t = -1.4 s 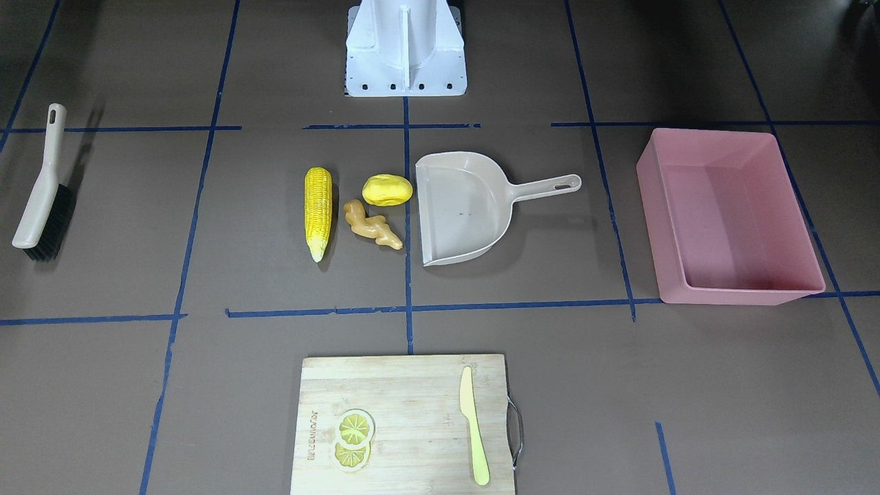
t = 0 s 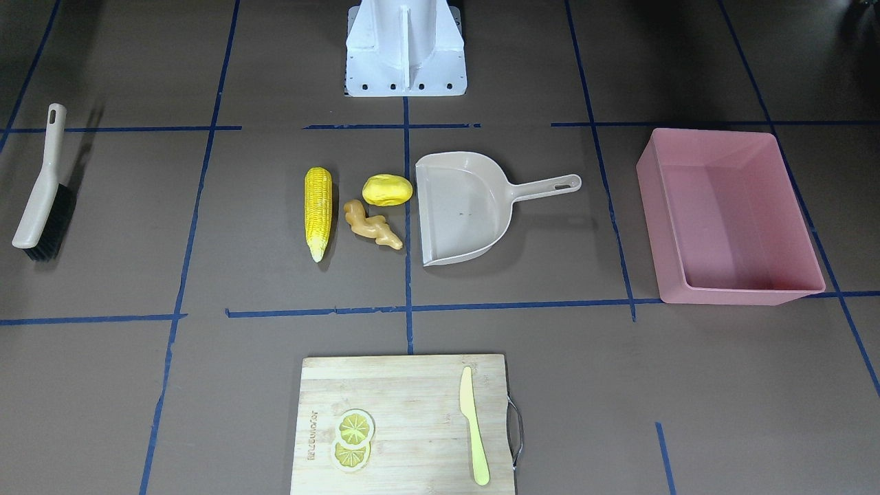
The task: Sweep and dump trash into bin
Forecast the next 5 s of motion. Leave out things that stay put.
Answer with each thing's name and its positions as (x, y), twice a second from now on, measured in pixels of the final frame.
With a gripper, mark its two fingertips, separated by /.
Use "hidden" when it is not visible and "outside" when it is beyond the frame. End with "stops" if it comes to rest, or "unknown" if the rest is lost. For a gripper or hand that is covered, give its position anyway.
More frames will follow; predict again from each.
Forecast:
robot's left gripper: outside outside outside/(849, 182) (813, 208)/(753, 179) (729, 212)/(676, 177) (688, 214)/(639, 177) (668, 212)/(621, 174) (662, 213)/(617, 175) (652, 211)/(608, 173) (651, 211)/(608, 173) (641, 208)/(599, 170)
robot's right gripper: outside outside outside outside outside (25, 156)/outside (65, 167)/(19, 168) (77, 158)/(32, 159) (83, 151)/(41, 151) (75, 150)/(59, 150) (74, 147)/(62, 147)

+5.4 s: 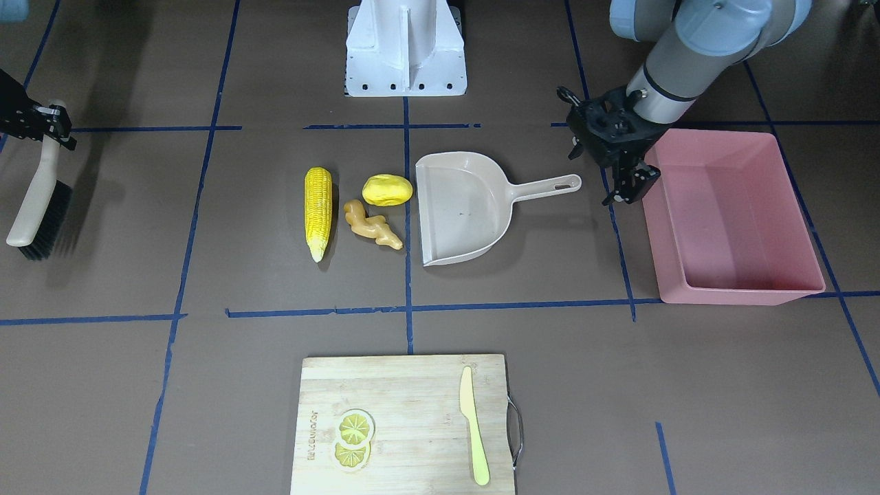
white brush with black bristles: (43, 193) (59, 193) (63, 194) (66, 195) (70, 196) (82, 197) (101, 196) (148, 193) (190, 189) (225, 190) (260, 192)
robot's left gripper: (606, 202)/(575, 161) (576, 199)/(559, 157) (547, 204)/(535, 165) (540, 216)/(529, 177) (538, 218)/(529, 183) (539, 211)/(535, 197) (540, 209)/(536, 195) (536, 204)/(532, 190) (539, 206)/(535, 192) (535, 204)/(531, 190) (529, 200)/(525, 186)
robot's right gripper: (79, 147)/(66, 148) (94, 146)/(81, 146) (104, 148)/(91, 149) (106, 148)/(93, 149) (106, 148)/(93, 149) (109, 148)/(96, 149) (134, 149)/(120, 149) (181, 143)/(168, 143) (213, 137)/(199, 137) (231, 129)/(217, 129) (264, 131)/(251, 131)

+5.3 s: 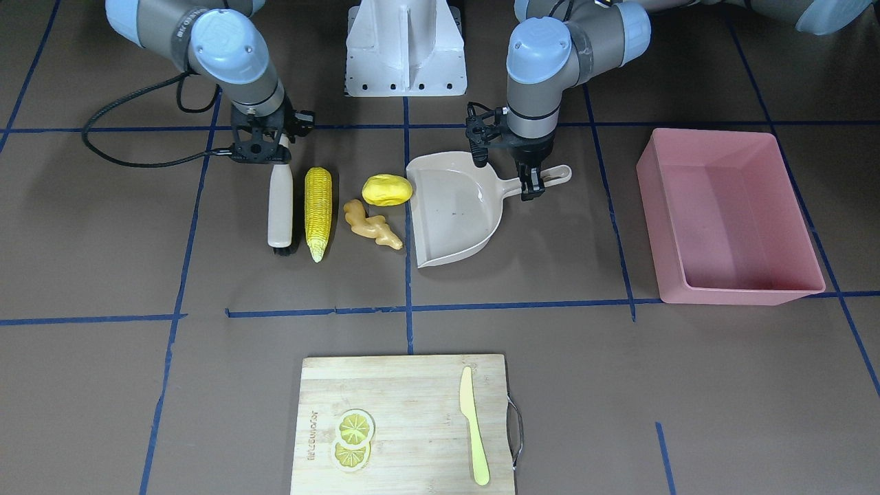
white brush with black bristles: (282, 193) (300, 190) (318, 188) (343, 187) (372, 185) (384, 183) (389, 182) (384, 181) (371, 181) (354, 179) (322, 176)
white dustpan: (465, 203) (460, 202) (456, 201) (452, 201) (448, 201) (444, 199) (437, 196) (429, 193) (426, 188) (421, 185) (416, 185)
yellow corn cob: (318, 213) (330, 209) (343, 205) (363, 203) (390, 201) (400, 195) (402, 189) (395, 184) (393, 180) (388, 177) (379, 175)
yellow lemon: (388, 190) (388, 185) (388, 181) (400, 175) (423, 169) (429, 168) (430, 167) (422, 164) (418, 159) (414, 156) (409, 154)
tan ginger root: (371, 226) (376, 225) (380, 224) (394, 222) (418, 217) (432, 213) (436, 209) (428, 205) (424, 202) stops
robot's left gripper: (528, 199)/(524, 186) (526, 199)/(523, 185) (519, 196)/(516, 182) (513, 194)/(510, 180) (510, 198)/(508, 185) (506, 198)/(503, 184) (502, 197)/(500, 184) (490, 197)/(488, 183) (486, 194)/(484, 180) (486, 193)/(484, 178) (479, 192)/(476, 178)
robot's right gripper: (292, 133)/(279, 133) (318, 128)/(304, 129) (327, 127)/(314, 127) (349, 125)/(336, 125) (380, 124)/(367, 124) (394, 120)/(381, 121) (399, 118)/(386, 119) (396, 123)/(382, 123) (385, 117)/(371, 118) (372, 116)/(357, 117) (346, 116)/(332, 117)

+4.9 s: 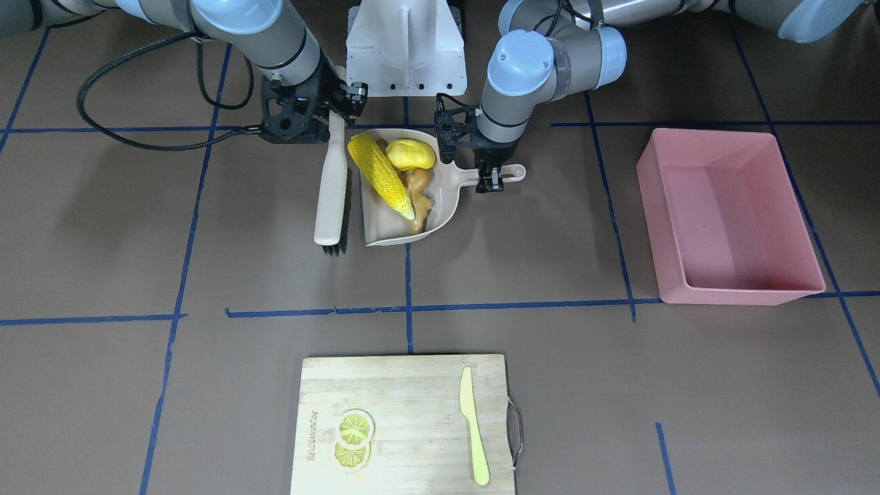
white brush with black bristles: (333, 177) (288, 172) (244, 170) (201, 177) (157, 183) (120, 188) (101, 186) (74, 184) (47, 182) stops
white dustpan: (417, 184) (415, 186) (439, 185) (517, 179) (594, 173) (677, 167) (776, 159) (832, 153) (851, 150) (853, 159) (855, 168)
yellow corn cob: (380, 175) (377, 176) (402, 177) (485, 175) (568, 173) (657, 171) (766, 168) (825, 164) (844, 162) (842, 172) (839, 183)
yellow lemon: (410, 154) (407, 154) (430, 151) (503, 142) (576, 132) (654, 124) (745, 121) (801, 120) (826, 121) (826, 131) (826, 140)
tan ginger root: (418, 199) (416, 203) (442, 203) (526, 195) (609, 188) (696, 180) (795, 167) (852, 158) (874, 152) (874, 159) (873, 166)
robot's left gripper: (482, 191)/(479, 177) (475, 192)/(473, 177) (496, 193)/(491, 177) (549, 178)/(543, 161) (626, 157)/(615, 140) (757, 140)/(740, 124) (837, 123)/(817, 109) outside/(864, 92) outside outside outside
robot's right gripper: (354, 115)/(339, 115) (318, 113)/(303, 113) (272, 106)/(257, 105) (227, 112)/(210, 111) (189, 122)/(172, 121) (157, 127)/(139, 126) (138, 126)/(120, 126) (109, 125)/(90, 125) (73, 125)/(56, 126) stops

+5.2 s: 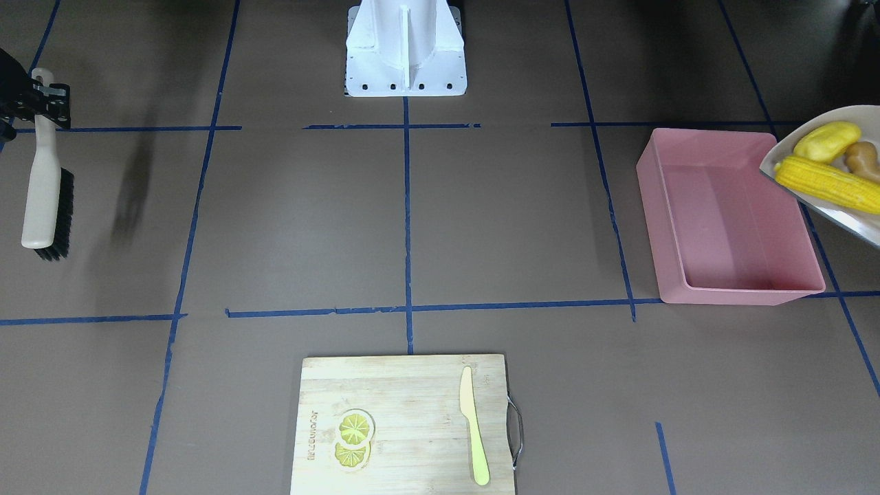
white brush with black bristles: (47, 182) (47, 185) (48, 191) (51, 204) (54, 218) (66, 220) (80, 220) (89, 218) (97, 216) (103, 213) (103, 213)
white dustpan: (855, 170) (849, 157) (844, 149) (840, 153) (835, 157) (815, 157) (790, 155) (743, 155) (681, 157) (618, 159) (542, 178)
yellow corn cob: (839, 187) (766, 241) (716, 278) stops
yellow lemon: (826, 143) (754, 165) (703, 184) (695, 195) (688, 207) stops
tan ginger root: (873, 168) (785, 192) (726, 210) stops
robot's left gripper: outside outside outside outside outside outside outside/(875, 94) (872, 109)/(855, 95) (824, 117)/(807, 103) (705, 139)/(693, 124) (609, 169)/(603, 154)
robot's right gripper: (74, 126)/(57, 127) (75, 129)/(58, 130) (73, 136)/(57, 137) (70, 146)/(54, 146) (87, 165)/(73, 165) (105, 165)/(92, 165) (110, 163)/(97, 164) (120, 162)/(83, 163) (98, 167)/(51, 169) (19, 183)/outside outside

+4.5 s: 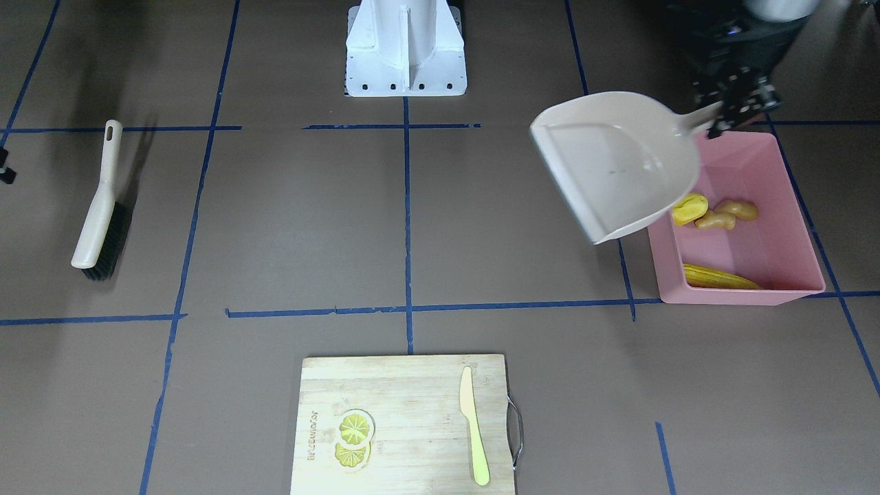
white dustpan: (623, 158) (547, 177) (503, 194) (488, 204) (484, 207) (479, 209) stops
robot's left gripper: (714, 137)/(701, 122) (614, 168)/(607, 152) (570, 192)/(566, 177) (553, 216)/(550, 201) (545, 216)/(543, 201) (538, 213)/(536, 197) (540, 220)/(535, 179) (567, 222)/(555, 181) (672, 246)/(629, 209) (879, 227)/(809, 208) outside
robot's right gripper: (25, 182)/outside outside outside outside outside outside outside outside outside stops

